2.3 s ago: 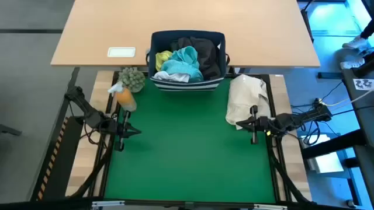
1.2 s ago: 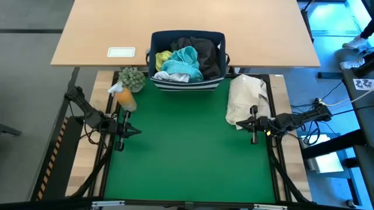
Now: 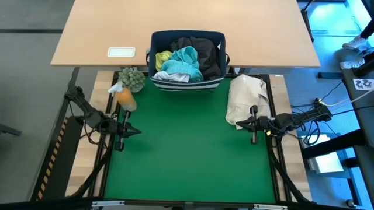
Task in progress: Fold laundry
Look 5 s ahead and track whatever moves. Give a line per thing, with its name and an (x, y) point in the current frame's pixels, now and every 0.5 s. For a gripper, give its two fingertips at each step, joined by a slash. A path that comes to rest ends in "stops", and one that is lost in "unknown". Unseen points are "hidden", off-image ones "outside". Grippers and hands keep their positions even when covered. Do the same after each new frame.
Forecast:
robot's left gripper: (141, 133)/(141, 133) (141, 133)/(141, 133) (141, 129)/(141, 129) (137, 113)/(137, 113) (134, 108)/(134, 108) (149, 91)/(149, 91) (164, 70)/(164, 70) (171, 69)/(172, 70) (173, 66)/(177, 74) (179, 64)/(182, 75) (172, 61)/(174, 70)
robot's right gripper: (236, 124)/(236, 124) (236, 124)/(236, 124) (236, 124)/(236, 124) (239, 118)/(239, 118) (239, 113)/(239, 113) stops

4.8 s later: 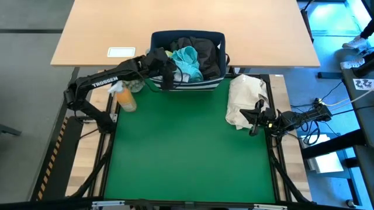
turquoise and white shirt: (181, 67) (181, 66) (184, 65) (185, 81) (184, 97) (184, 103) (179, 116) (174, 146) (174, 144) stops
robot's left gripper: (173, 62)/(175, 72) (175, 59)/(175, 61) (181, 47)/(181, 47) (175, 84)/(175, 84) (171, 114)/(171, 114) (169, 143)/(169, 143) (158, 167)/(158, 167) (160, 168)/(160, 168) (166, 133)/(167, 138) (162, 125)/(162, 132) (160, 122)/(160, 129)
robot's right gripper: (240, 111)/(240, 111) (240, 111)/(240, 111) (240, 111)/(240, 111) (245, 113)/(245, 113) (236, 114)/(236, 114) (213, 121)/(213, 121) (211, 123)/(211, 123) (211, 123)/(211, 123) (211, 124)/(211, 124) (203, 135)/(203, 135) (193, 152)/(192, 144)

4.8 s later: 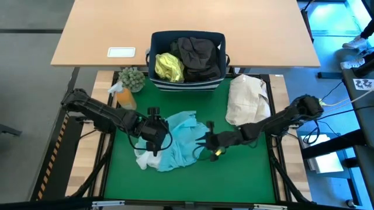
turquoise and white shirt: (173, 142) (174, 142) (177, 138) (181, 136) (183, 135) (183, 135) (185, 135) stops
robot's left gripper: (165, 124)/(165, 132) (150, 124)/(151, 131) (147, 136)/(148, 143) (160, 144)/(160, 151) (157, 150)/(156, 157) (159, 149)/(159, 156) (167, 147)/(167, 154) (169, 147)/(169, 151) (176, 152)/(176, 152) (172, 149)/(172, 149) (161, 150)/(160, 152)
robot's right gripper: (195, 144)/(195, 141) (196, 154)/(194, 146) (200, 131)/(201, 125) (203, 121)/(205, 115) (202, 129)/(203, 123) (200, 129)/(202, 123) (197, 131)/(199, 125) (196, 133)/(197, 126) (195, 138)/(195, 131) (197, 142)/(198, 135) (197, 141)/(198, 134)

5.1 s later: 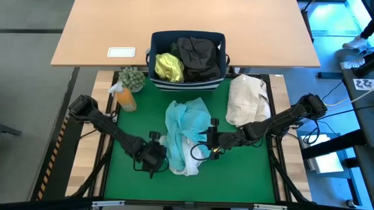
turquoise and white shirt: (187, 135) (187, 135) (189, 133) (192, 130) (195, 129) (196, 129) (196, 128) (196, 126) (193, 128) stops
robot's left gripper: (161, 149)/(160, 152) (163, 141)/(161, 149) (172, 140)/(171, 147) (175, 140)/(175, 140) (180, 133)/(180, 133) (179, 132)/(179, 132) (178, 131)/(178, 131) (175, 130)/(175, 130) (173, 134)/(173, 137) (171, 144)/(170, 149) (167, 152)/(166, 156)
robot's right gripper: (197, 141)/(198, 134) (197, 141)/(198, 134) (197, 141)/(198, 134) (198, 141)/(198, 134) (208, 145)/(209, 139) (210, 143)/(213, 137) (212, 142)/(214, 136) (216, 137)/(217, 135) (216, 131)/(216, 131) (212, 144)/(213, 143) (211, 145)/(211, 143)

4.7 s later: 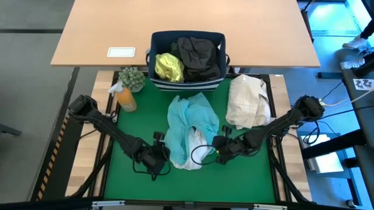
turquoise and white shirt: (191, 130) (191, 130) (192, 130) (192, 130) (192, 129) (192, 129) (192, 128) (193, 127) (193, 126) (191, 125) (190, 121)
robot's left gripper: (167, 149)/(167, 154) (167, 151)/(166, 155) (169, 147)/(167, 153) (170, 142)/(168, 151) (172, 141)/(170, 150) (172, 144)/(171, 147) (172, 144)/(172, 144) (173, 141)/(173, 141) (173, 138)/(173, 138) (170, 129)/(170, 129) (162, 117)/(162, 117)
robot's right gripper: (211, 145)/(212, 143) (211, 145)/(211, 143) (210, 144)/(211, 141) (210, 143)/(211, 141) (210, 143)/(211, 141) (211, 146)/(211, 144) (213, 146)/(213, 144) (209, 148)/(211, 140) (213, 138)/(213, 137) (212, 129)/(212, 129) (218, 114)/(218, 114)

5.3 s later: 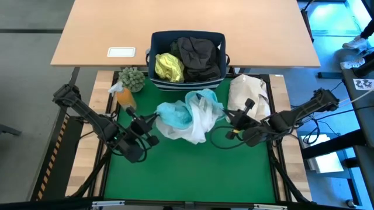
turquoise and white shirt: (191, 115) (189, 111) (191, 118) (195, 123) (200, 125) (200, 125) (200, 125) (199, 124) (198, 123) (195, 123) (193, 124)
robot's left gripper: (158, 114)/(158, 114) (145, 114)/(145, 114) (139, 117)/(139, 118) (157, 126)/(158, 131) (180, 146)/(180, 151) (183, 145)/(182, 154) (184, 138)/(183, 147) (182, 137)/(182, 140) (178, 129)/(178, 130) (171, 122)/(171, 122) (159, 118)/(159, 118)

